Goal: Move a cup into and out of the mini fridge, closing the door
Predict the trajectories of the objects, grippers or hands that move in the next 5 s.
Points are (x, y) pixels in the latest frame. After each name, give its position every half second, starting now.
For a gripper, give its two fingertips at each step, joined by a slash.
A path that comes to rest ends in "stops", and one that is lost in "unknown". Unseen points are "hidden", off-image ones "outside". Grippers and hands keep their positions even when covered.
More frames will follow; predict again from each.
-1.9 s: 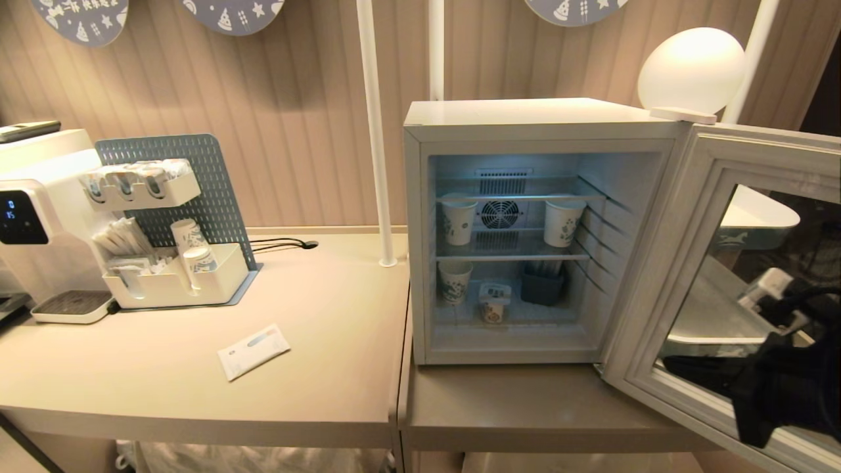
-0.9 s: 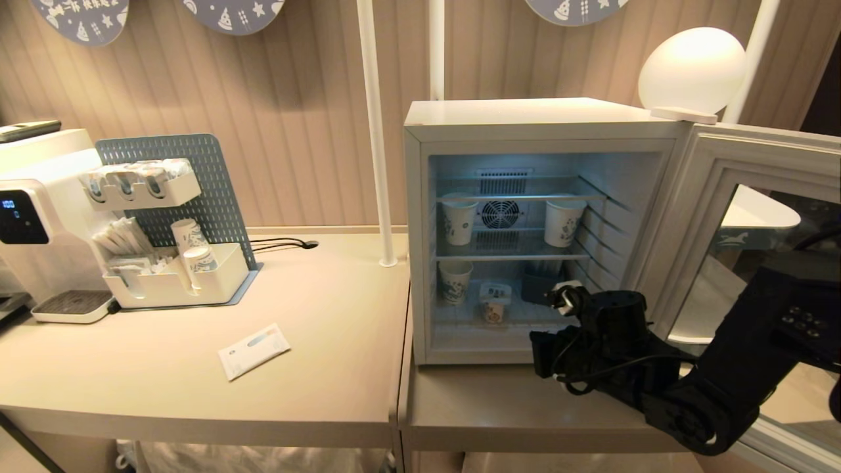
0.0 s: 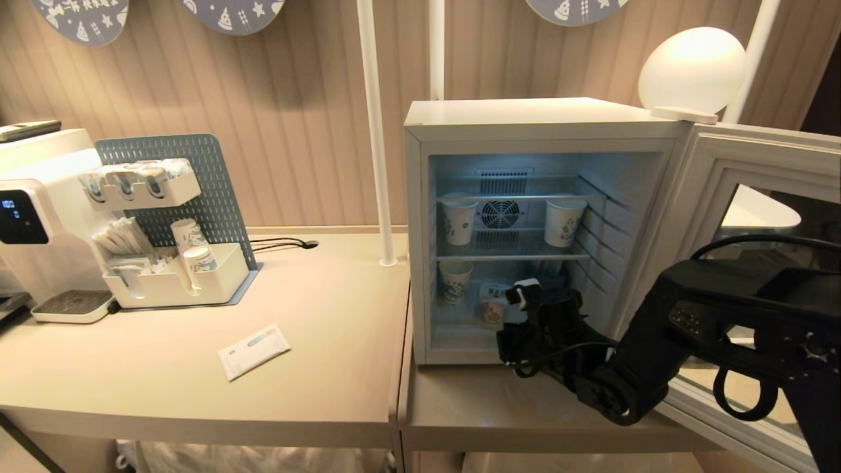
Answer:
white printed yogurt cup: (494, 304) (494, 304) (494, 304) (494, 304) (494, 304) (494, 304) (494, 304) (494, 304) (494, 304) (501, 300) (531, 294)
robot's right gripper: (502, 328)/(503, 328) (493, 336)/(506, 332) (476, 331)/(510, 321) (469, 318)/(510, 308) (474, 312)/(517, 304) (474, 305)/(518, 297) (474, 305)/(518, 297) (481, 305)/(512, 299) (490, 303)/(503, 301) (493, 305)/(507, 303) (515, 297)/(531, 295)

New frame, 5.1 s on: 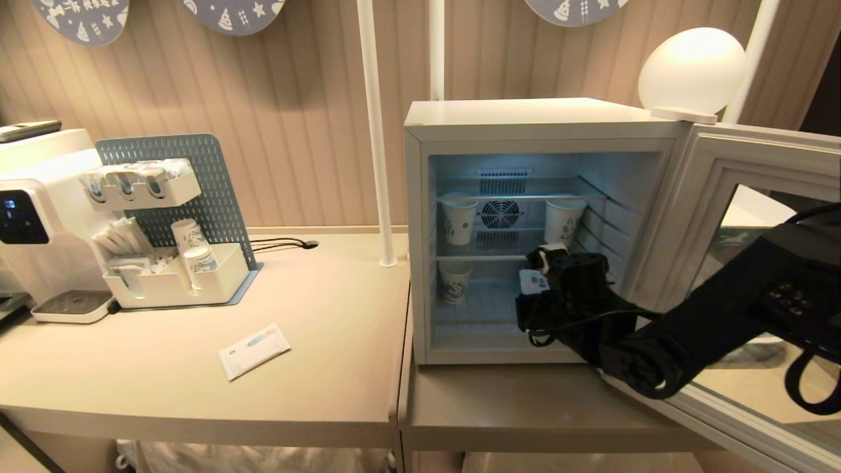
white printed yogurt cup: (536, 293) (614, 298) (683, 313) (751, 329) (820, 344) hidden hidden hidden hidden hidden hidden
robot's right gripper: (520, 297)/(536, 294) (582, 292)/(603, 291) (680, 286)/(709, 289) (689, 306)/(719, 306) (770, 339)/(801, 338) outside outside outside outside outside outside

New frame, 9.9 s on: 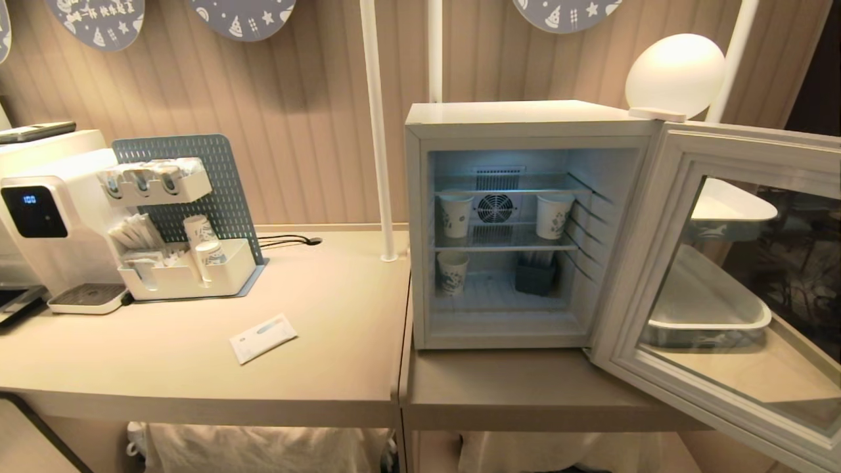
white printed yogurt cup: hidden hidden hidden hidden hidden hidden hidden (760, 11) (704, 29) (669, 43) (669, 44)
robot's right gripper: outside outside outside outside outside outside outside (759, 26)/(778, 26) (636, 61)/(655, 57) (613, 87)/(632, 83) (606, 93)/(641, 85)

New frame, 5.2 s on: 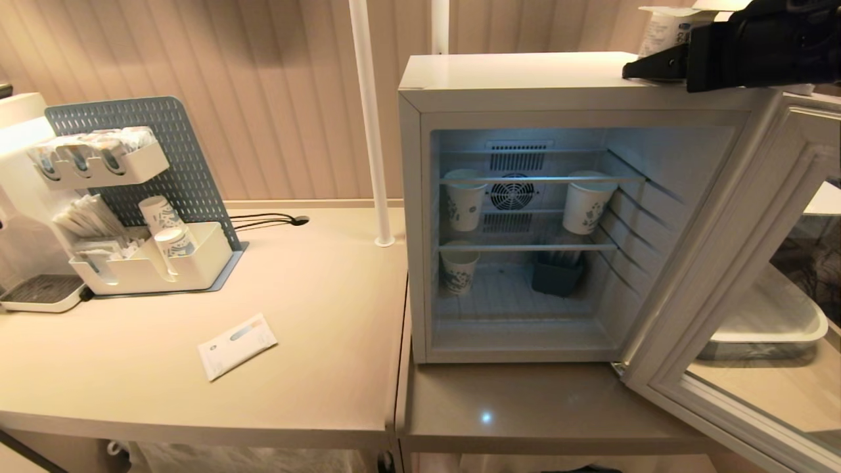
white printed yogurt cup: (670, 43) (670, 43) (670, 43) (670, 43) (670, 43) (670, 43) (670, 43) (670, 43) (670, 43) (669, 43) (645, 42)
robot's right gripper: (611, 86)/(652, 77) (632, 84)/(687, 72) (697, 56)/(748, 46) outside outside outside outside outside outside outside outside

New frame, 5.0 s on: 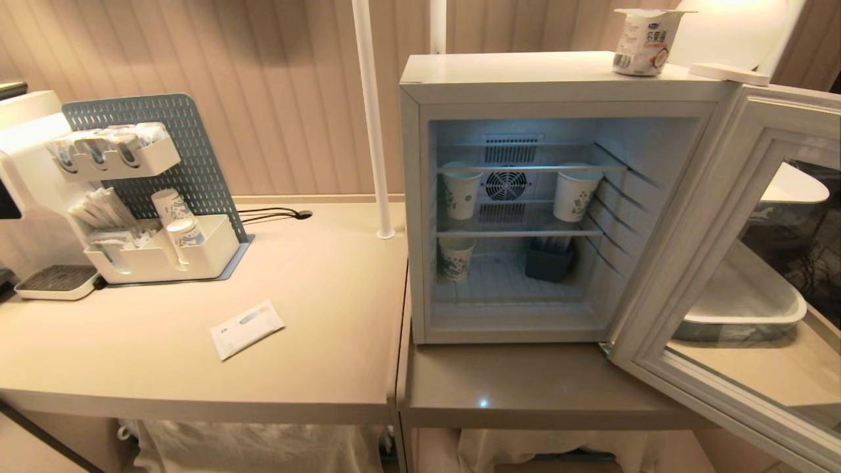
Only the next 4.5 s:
white printed yogurt cup: (645, 42) (606, 35) (591, 34) (590, 34) (577, 34) (514, 35) (479, 36) (454, 36) (432, 37) (434, 36)

